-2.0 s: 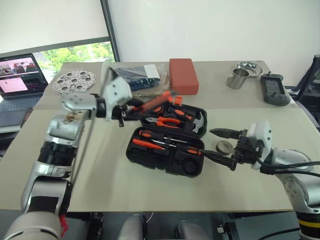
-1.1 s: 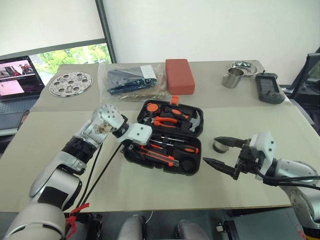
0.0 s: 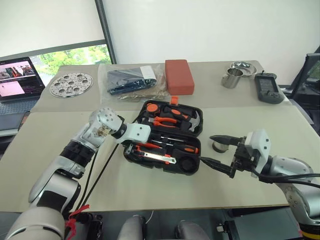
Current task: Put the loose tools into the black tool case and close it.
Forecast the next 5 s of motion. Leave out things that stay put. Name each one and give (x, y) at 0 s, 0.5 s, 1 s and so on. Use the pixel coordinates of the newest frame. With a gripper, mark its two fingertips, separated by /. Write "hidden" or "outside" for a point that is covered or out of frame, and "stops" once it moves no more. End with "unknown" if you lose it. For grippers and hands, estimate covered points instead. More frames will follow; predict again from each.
black tape roll: (221, 146) (221, 147) (222, 147) (222, 147) (222, 147) (222, 147) (222, 146) (224, 148) (210, 147) (194, 159) (188, 161)
left gripper: (146, 149)/(142, 160) (150, 149)/(147, 155) (151, 148)/(148, 152) (151, 149)/(148, 154) (151, 150)/(148, 154) (151, 148)/(149, 152) (151, 147)/(150, 151) (151, 136)/(149, 160) (148, 135)/(145, 162) (147, 137)/(144, 164) (145, 137)/(143, 163)
right gripper: (209, 137)/(198, 157) (208, 137)/(197, 157) (206, 136)/(196, 157) (206, 136)/(196, 157) (208, 137)/(198, 157) (213, 138)/(205, 157) (218, 140)/(211, 157) (220, 144)/(217, 155) (207, 148)/(206, 155) (193, 160)/(191, 167) (187, 156)/(185, 168)

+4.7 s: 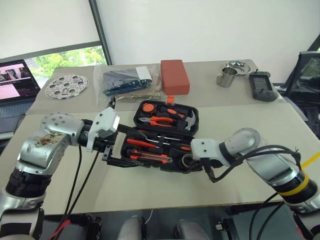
black tape roll: (189, 161) (187, 162) (186, 163) (187, 163) (187, 164) (187, 163) (189, 164) (188, 165) (186, 166) (186, 161) (185, 156)
black tool case: (162, 137) (163, 137) (164, 137) (164, 137) (165, 137) (163, 137) (163, 139) (162, 140) (161, 141) (162, 134) (162, 127)
left gripper: (147, 137)/(144, 164) (144, 136)/(143, 163) (137, 129)/(140, 150) (123, 104)/(135, 110) (136, 113)/(140, 116) (139, 113)/(142, 116) (139, 113)/(142, 117) (139, 115)/(141, 119) (139, 116)/(141, 121) (135, 111)/(137, 114) (132, 105)/(134, 108)
right gripper: (189, 162)/(186, 170) (187, 151)/(185, 167) (189, 138)/(185, 156) (206, 120)/(193, 123) (197, 124)/(191, 126) (195, 121)/(190, 123) (196, 119)/(192, 121) (195, 120)/(192, 123) (195, 121)/(191, 124) (198, 118)/(194, 120) (200, 114)/(197, 117)

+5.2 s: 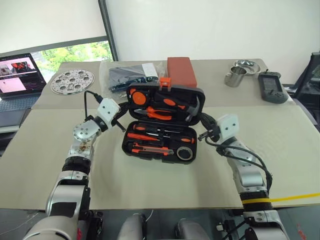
black tool case: (162, 124) (160, 132) (158, 142) (158, 150) (157, 148) (157, 133) (157, 129) stops
left gripper: (130, 103)/(133, 106) (125, 105)/(129, 112) (118, 109)/(124, 120) (122, 115)/(127, 132) (145, 127)/(147, 147) (149, 128)/(153, 147) (144, 120)/(150, 136) (144, 121)/(150, 138) stops
right gripper: (202, 113)/(198, 116) (204, 127)/(201, 132) (207, 142)/(204, 149) (205, 161)/(202, 172) (178, 173)/(176, 185) (182, 142)/(177, 149) (176, 141)/(165, 147) (171, 145)/(160, 151) (167, 148)/(160, 152) (168, 153)/(163, 155) (169, 150)/(162, 153)

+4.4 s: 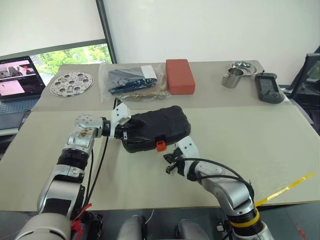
right gripper: (168, 154)/(163, 155) (169, 151)/(162, 154) (169, 148)/(161, 152) (169, 146)/(158, 152) (167, 145)/(159, 149) (166, 143)/(160, 146) (166, 142)/(161, 145) (167, 142)/(162, 145) (167, 143)/(159, 145) stops

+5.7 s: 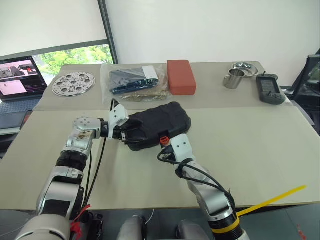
right gripper: (169, 140)/(161, 143) (170, 140)/(161, 143) (170, 140)/(161, 143) (172, 138)/(161, 143) (174, 137)/(162, 144) (170, 145)/(165, 146) (167, 143)/(163, 145) (166, 130)/(162, 131) (173, 145)/(169, 146) (167, 144)/(163, 146) (166, 142)/(162, 143)

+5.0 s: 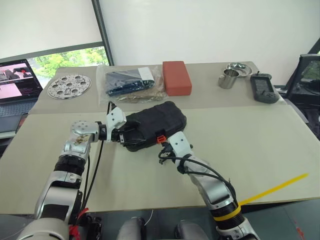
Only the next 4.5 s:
left gripper: (141, 123)/(146, 140) (142, 116)/(149, 132) (144, 109)/(153, 123) (153, 106)/(162, 118) (155, 107)/(163, 119) (154, 107)/(162, 119) (152, 108)/(161, 119) (150, 108)/(160, 119) (147, 109)/(158, 119) (146, 108)/(157, 119)
right gripper: (166, 142)/(162, 143) (168, 139)/(164, 140) (170, 137)/(166, 138) (171, 140)/(167, 141) (168, 137)/(164, 139) (166, 133)/(162, 135) (167, 133)/(162, 136) (168, 132)/(161, 137) (168, 132)/(160, 139) (166, 135)/(155, 140)

